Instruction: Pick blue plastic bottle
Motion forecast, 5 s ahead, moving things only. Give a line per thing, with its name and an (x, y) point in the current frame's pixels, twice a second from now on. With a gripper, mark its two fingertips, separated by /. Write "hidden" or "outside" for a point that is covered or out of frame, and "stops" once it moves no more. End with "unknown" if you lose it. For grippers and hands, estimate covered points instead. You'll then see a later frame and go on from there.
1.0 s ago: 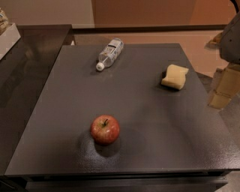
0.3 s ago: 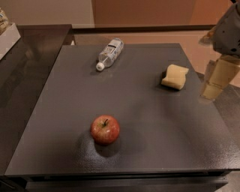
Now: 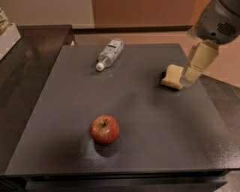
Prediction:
robot gripper: (185, 84)/(189, 35) (157, 70)/(173, 30) (129, 60)/(157, 30) (112, 53)/(149, 33) (105, 50)/(146, 34) (100, 49)/(143, 35) (95, 49)/(139, 38) (92, 50)/(136, 43) (90, 52)/(134, 50) (92, 56)/(130, 55) (100, 60)/(121, 59)

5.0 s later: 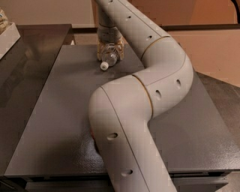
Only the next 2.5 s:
clear plastic bottle with blue label: (111, 54) (111, 51) (109, 44) (109, 33) (110, 26) (111, 21)
robot gripper: (100, 60)/(121, 59) (101, 56)/(121, 55) (99, 49)/(120, 47) (100, 41)/(119, 37) (100, 36)/(120, 29) (101, 32)/(121, 23)

